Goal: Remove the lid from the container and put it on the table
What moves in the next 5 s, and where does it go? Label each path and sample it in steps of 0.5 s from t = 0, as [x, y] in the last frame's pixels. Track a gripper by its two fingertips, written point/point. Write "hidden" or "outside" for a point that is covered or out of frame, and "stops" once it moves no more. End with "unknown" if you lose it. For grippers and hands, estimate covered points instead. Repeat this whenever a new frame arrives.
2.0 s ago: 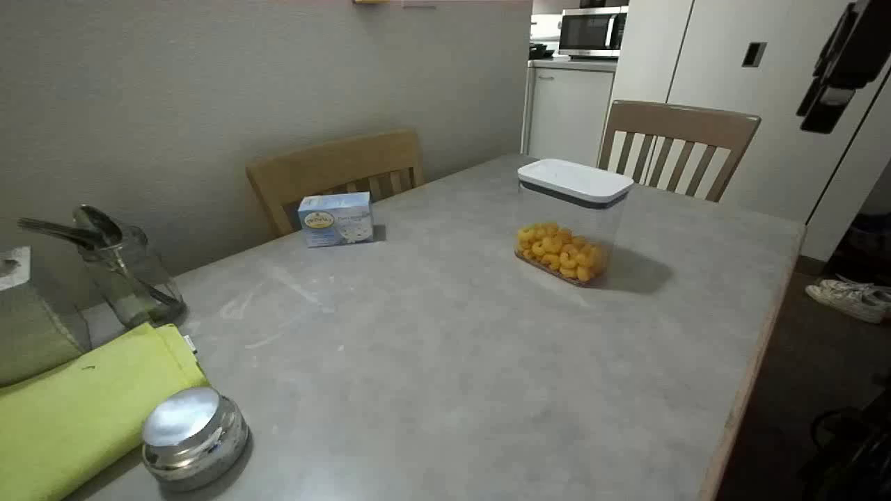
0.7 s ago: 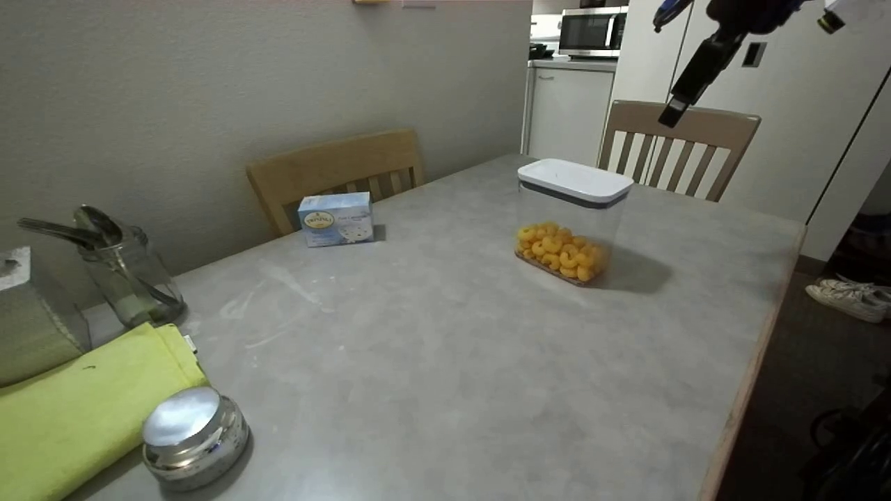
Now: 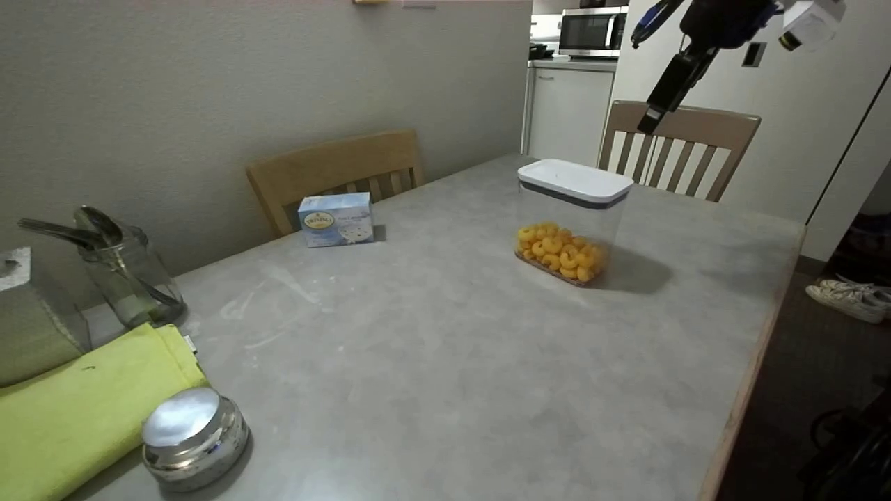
robot gripper: [645, 132]/[647, 129] [609, 126]/[613, 123] [555, 135]/[560, 131] [566, 136]/[570, 133] [578, 137]/[581, 134] [581, 148]/[584, 145] [580, 170]/[583, 167] [582, 176]/[585, 173] [589, 166]/[592, 163] [606, 112]/[609, 109] [592, 120]/[596, 113]

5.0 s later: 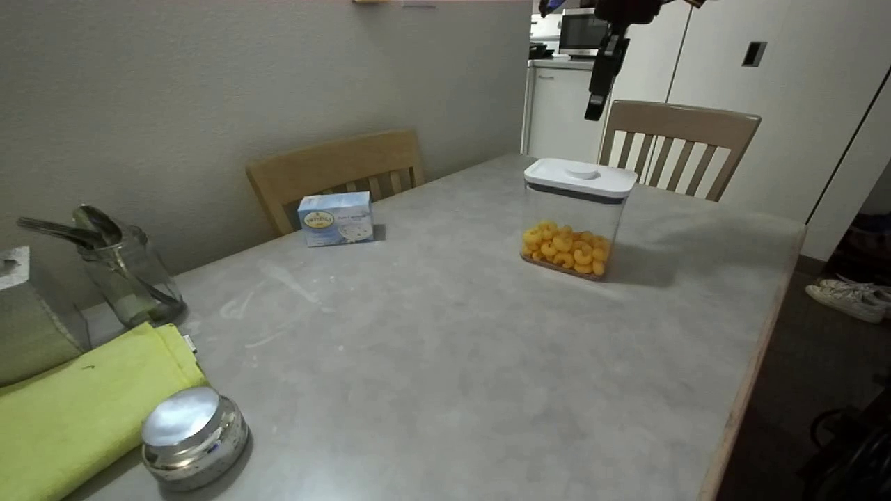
white container lid: [579, 181] [579, 181] [579, 181] [579, 181] [579, 182] [579, 169] [574, 134] [558, 121] [530, 132] [495, 156] [471, 200]
robot gripper: [592, 120]/[596, 113] [586, 148]/[591, 135] [581, 170]/[588, 153] [579, 173]/[585, 158] [578, 176]/[584, 166] [578, 164]/[582, 155] [573, 129]/[578, 120] [557, 115]/[563, 107] [529, 128]/[536, 118] [491, 155]/[502, 143] [462, 197]/[480, 183]

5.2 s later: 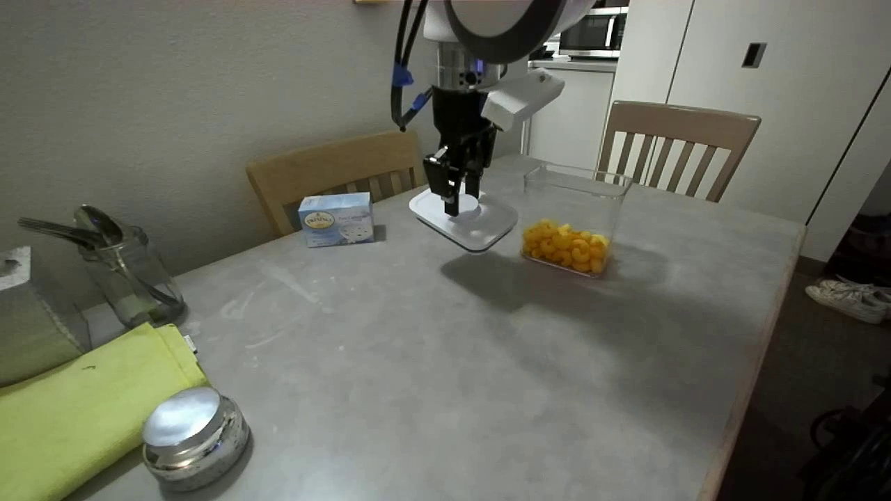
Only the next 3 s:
white container lid: [462, 218] [462, 258] [455, 291] [456, 302] stops
robot gripper: [451, 214]/[472, 199] [448, 253]/[470, 236] [441, 285]/[464, 268] [442, 300]/[466, 282] [436, 295]/[463, 276] [431, 269]/[470, 239] [431, 220]/[473, 192]

